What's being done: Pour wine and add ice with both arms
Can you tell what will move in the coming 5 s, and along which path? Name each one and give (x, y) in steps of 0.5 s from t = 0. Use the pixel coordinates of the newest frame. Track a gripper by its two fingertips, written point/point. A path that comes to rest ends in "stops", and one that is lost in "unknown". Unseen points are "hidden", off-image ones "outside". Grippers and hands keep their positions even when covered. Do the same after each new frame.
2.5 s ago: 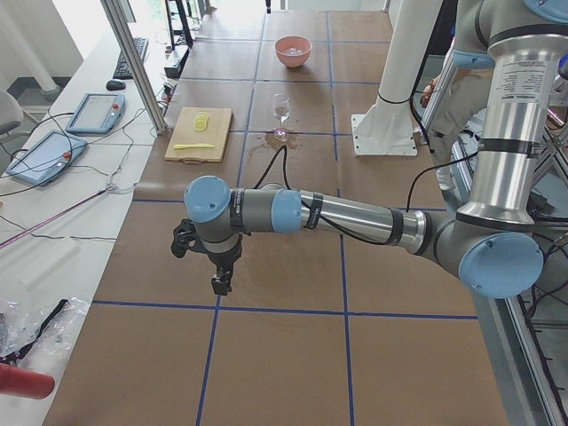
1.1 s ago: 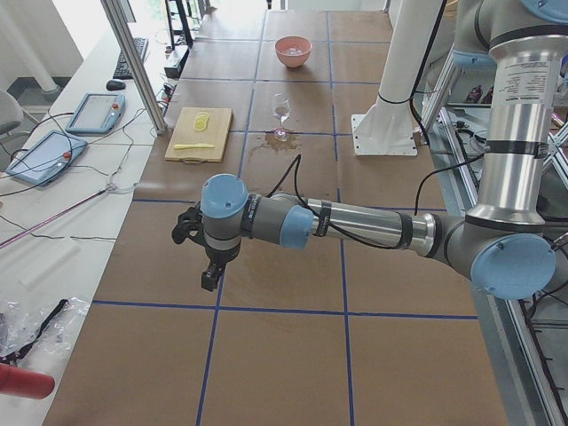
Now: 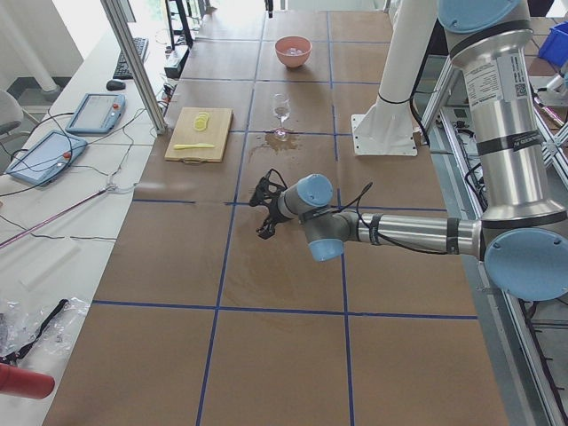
steel jigger: hidden hidden hidden (284, 205) (284, 205) (284, 205) (284, 205) (284, 205) (284, 205) (281, 196) (276, 180)
robot's left gripper: (259, 231)/(269, 208) (285, 214)/(291, 191) (300, 210)/(304, 188) (301, 215)/(302, 194) (293, 217)/(295, 197) (289, 217)/(290, 198) (285, 215)/(287, 198) (283, 214)/(285, 198) (280, 216)/(281, 201) (278, 211)/(278, 206) (273, 198)/(274, 193)

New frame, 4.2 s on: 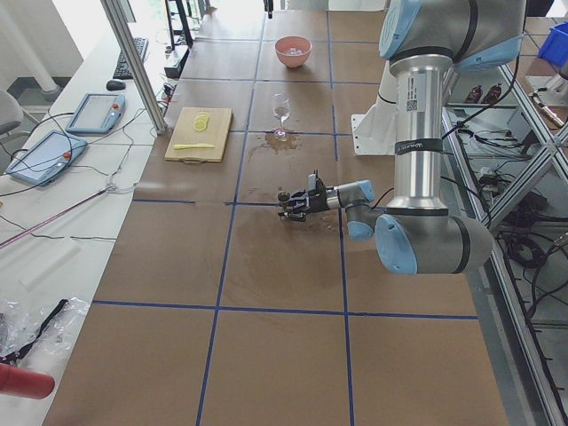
steel jigger: (284, 205) (279, 189) (274, 173) (271, 159) (271, 148) (274, 131) (276, 114) (278, 104) stops
robot's left gripper: (278, 214)/(280, 205) (277, 208)/(277, 204) (271, 183)/(272, 178) (271, 167)/(272, 163) (271, 156)/(272, 152) (271, 137)/(273, 133) (273, 118)/(275, 115) (276, 113)/(278, 111) (277, 108)/(280, 107) stops

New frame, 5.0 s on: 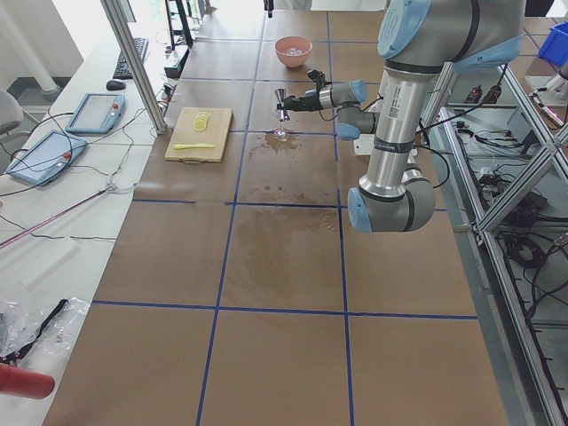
steel jigger: (281, 101) (281, 102) (280, 102) (280, 102) (280, 103) (280, 101) (279, 95) (275, 120) (272, 145) (270, 167) (269, 185)
robot's left gripper: (277, 108)/(280, 109) (278, 107)/(280, 109) (275, 106)/(278, 108) (273, 105)/(276, 108) (274, 106)/(277, 109) (276, 103)/(279, 106) (273, 101)/(276, 103) (273, 126)/(276, 125) (268, 153)/(270, 150) (267, 176)/(269, 172) (266, 197)/(268, 193)

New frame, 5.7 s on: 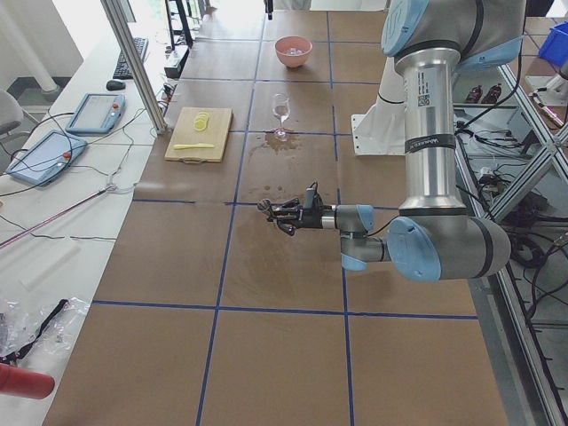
steel jigger: (267, 210) (269, 214) (270, 215) (270, 216) (271, 217) (272, 219) (274, 220) (276, 221) stops
robot's left gripper: (267, 218)/(268, 213) (267, 221)/(269, 213) (267, 220)/(269, 214) (268, 223)/(270, 217) (270, 225)/(272, 220) (272, 226)/(273, 222) (273, 226)/(274, 221) (273, 227)/(275, 221) (275, 232)/(279, 219) (286, 237)/(293, 222) (298, 253)/(307, 239)

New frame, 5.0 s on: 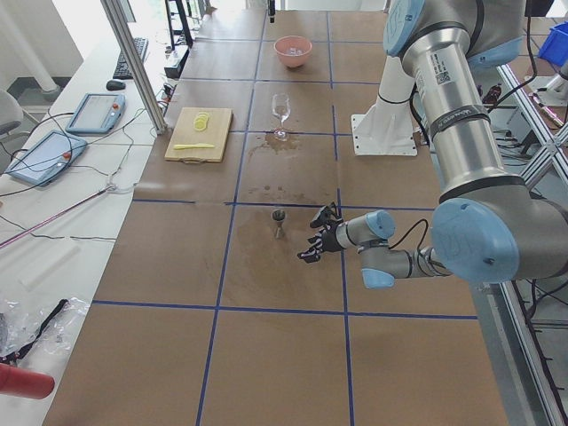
clear ice cube: (293, 51) (293, 51) (293, 51) (293, 51) (289, 50) (285, 48) (280, 47) (286, 67) (288, 81) (286, 88) (283, 94)
robot's left gripper: (298, 255)/(308, 241) (291, 280)/(306, 266) (273, 284)/(289, 262) (258, 285)/(272, 257) (256, 284)/(269, 256) (257, 288)/(270, 259) (254, 294)/(266, 266) (236, 289)/(248, 261) (220, 284)/(234, 256) (211, 280)/(226, 251) (213, 278)/(229, 249)
robot's right gripper: (275, 27)/(273, 20) (285, 33)/(284, 26) (291, 46)/(290, 40) (294, 55)/(293, 48) (295, 57)/(294, 54) (292, 50)/(292, 48) (281, 44)/(281, 43) (286, 69)/(287, 68) (296, 92)/(297, 91) (290, 97)/(291, 96) (284, 97)/(286, 97)

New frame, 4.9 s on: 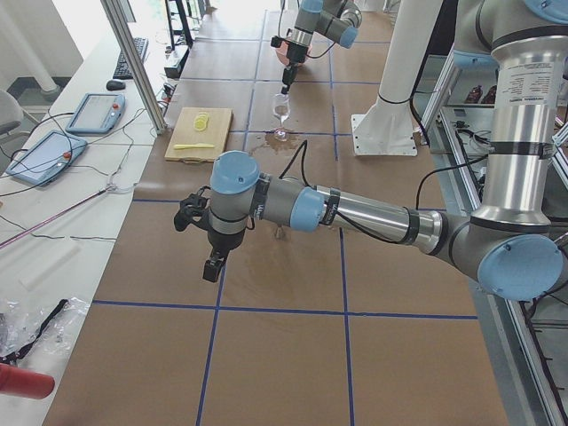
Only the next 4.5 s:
clear ice cube: (284, 94) (280, 93) (280, 100) (281, 107) (281, 113) stops
robot's left gripper: (213, 279)/(229, 250) (215, 278)/(230, 249) (220, 280)/(234, 252) (230, 286)/(244, 257) (256, 292)/(266, 262) (261, 298)/(270, 268) stops
robot's right gripper: (285, 97)/(286, 97) (282, 97)/(286, 95) (272, 78)/(277, 74) (261, 49)/(262, 42) (262, 28)/(259, 20) (270, 22)/(266, 15) (272, 20)/(269, 13) stops

